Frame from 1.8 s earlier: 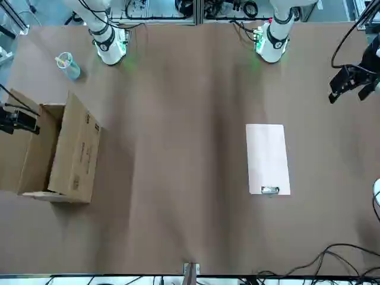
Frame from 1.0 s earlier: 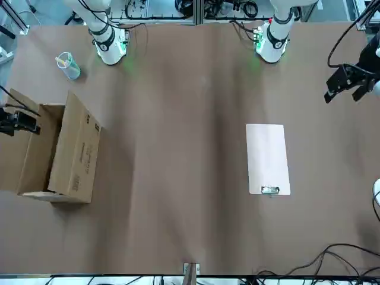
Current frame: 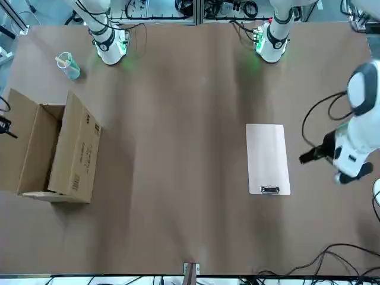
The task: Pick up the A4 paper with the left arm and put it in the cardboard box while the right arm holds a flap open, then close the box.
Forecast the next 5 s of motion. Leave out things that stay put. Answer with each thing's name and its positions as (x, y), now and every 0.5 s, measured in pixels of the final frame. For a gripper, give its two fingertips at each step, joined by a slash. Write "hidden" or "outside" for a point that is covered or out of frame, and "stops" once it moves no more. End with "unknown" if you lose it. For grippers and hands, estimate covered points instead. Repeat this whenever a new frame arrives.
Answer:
left gripper: (17, 137)/(0, 153) (9, 153)/(0, 176) (12, 167)/(5, 194) (19, 176)/(11, 205) (22, 179)/(13, 207) (26, 182)/(16, 210) (27, 182)/(17, 209) (29, 185)/(20, 208) (30, 188)/(23, 206) (31, 190)/(25, 205) (29, 192)/(26, 203)
right gripper: (300, 160)/(310, 158) (291, 187)/(298, 170) (285, 203)/(286, 176) (280, 206)/(277, 176) (275, 204)/(273, 176) (272, 203)/(270, 179) (272, 203)/(269, 181) (272, 202)/(269, 185) (273, 201)/(270, 188) (274, 199)/(271, 191) (274, 199)/(272, 192)

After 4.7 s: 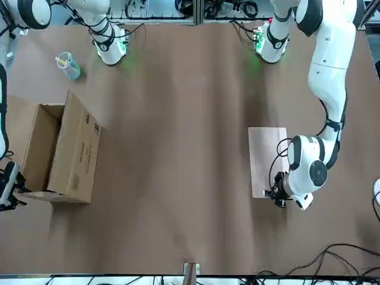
white paper clipboard: (270, 163) (271, 162) (271, 162) (272, 162) (274, 164) (277, 163) (280, 159) (283, 156) (283, 147) (276, 134) (267, 119)
brown cardboard box: (55, 150) (54, 151) (53, 152) (53, 152) (56, 150) (64, 149) (84, 149) (111, 147) (138, 142) (156, 142) (166, 145)
left gripper: (31, 191)/(26, 204) (28, 193)/(26, 203) (26, 195)/(25, 202) (25, 196)/(26, 201) (31, 196)/(32, 200) (40, 194)/(42, 199) (61, 192)/(62, 197) (87, 189)/(88, 193) (116, 182)/(117, 186) (136, 179)/(135, 183) (145, 180)/(144, 184)
right gripper: (274, 199)/(272, 192) (274, 198)/(272, 192) (274, 198)/(272, 192) (274, 198)/(273, 193) (276, 199)/(274, 194) (278, 197)/(277, 193) (279, 192)/(279, 188) (278, 185)/(279, 181) (272, 174)/(274, 169) (266, 163)/(268, 159) (260, 154)/(261, 150)

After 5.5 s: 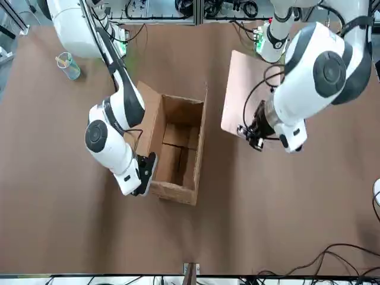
white paper clipboard: (253, 99) (241, 83) (232, 82) (224, 81) (215, 80) (205, 81) (198, 84) (194, 94) (190, 103) (189, 112) (191, 118)
left gripper: (152, 179)/(151, 183) (161, 179)/(160, 183) (155, 177)/(151, 190) (150, 175)/(142, 196) (144, 173)/(132, 202) (98, 165)/(90, 172) (61, 154)/(57, 149) (41, 139)/(39, 135) (33, 135)/(33, 131) (32, 135)/(33, 131) (30, 135)/(31, 131)
right gripper: (246, 135)/(248, 131) (236, 118)/(237, 114) (228, 117)/(229, 112) (221, 115)/(222, 111) (213, 113)/(214, 109) (204, 113)/(205, 109) (197, 117)/(198, 112) (194, 126)/(195, 122) (190, 134)/(191, 130) (189, 142)/(190, 137) (191, 148)/(192, 144)

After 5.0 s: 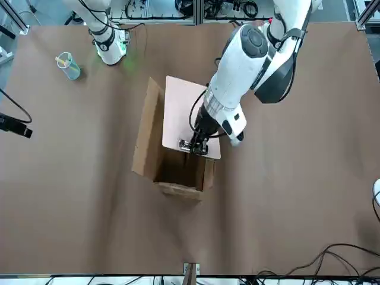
white paper clipboard: (191, 118) (190, 122) (191, 127) (190, 130) (189, 132) (188, 133) (188, 133) (189, 132) (189, 131) (190, 130) (191, 128)
right gripper: (191, 148)/(192, 144) (188, 151)/(189, 147) (190, 157)/(191, 153) (189, 159)/(190, 155) (188, 163)/(189, 159) (187, 164)/(188, 160) (187, 164)/(188, 159) (187, 163)/(189, 158) (188, 161)/(189, 156) (189, 158)/(190, 154) (190, 157)/(191, 152)

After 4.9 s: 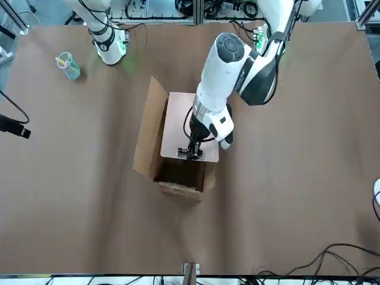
white paper clipboard: (191, 127) (192, 132) (191, 136) (189, 138) (188, 137) (187, 137) (186, 139) (186, 141) stops
right gripper: (189, 156)/(191, 151) (191, 161)/(192, 157) (190, 166)/(191, 162) (188, 166)/(189, 162) (186, 166)/(188, 162) (185, 166)/(186, 162) (184, 167)/(185, 163) (183, 168)/(185, 164) stops

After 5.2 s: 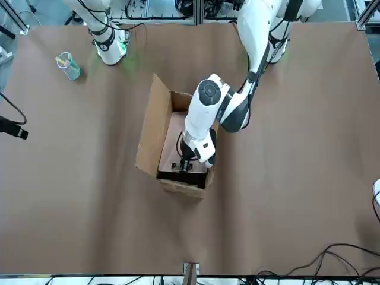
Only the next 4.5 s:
white paper clipboard: (185, 142) (186, 145) (187, 148) stops
left gripper: (27, 137)/(28, 133) (27, 137)/(28, 133) (28, 137)/(29, 133) (28, 137)/(29, 133) (32, 138)/(33, 134) (53, 139)/(54, 135) (92, 129)/(92, 126) (123, 113)/(123, 109) (138, 109)/(138, 105) (149, 108)/(149, 104)
right gripper: (182, 170)/(183, 166) (188, 170)/(190, 164) (194, 169)/(196, 162) (201, 168)/(203, 160) (233, 174)/(235, 167) (242, 173)/(238, 162) (222, 168)/(218, 156) (199, 160)/(196, 150) (194, 166)/(192, 157) (192, 168)/(191, 159)

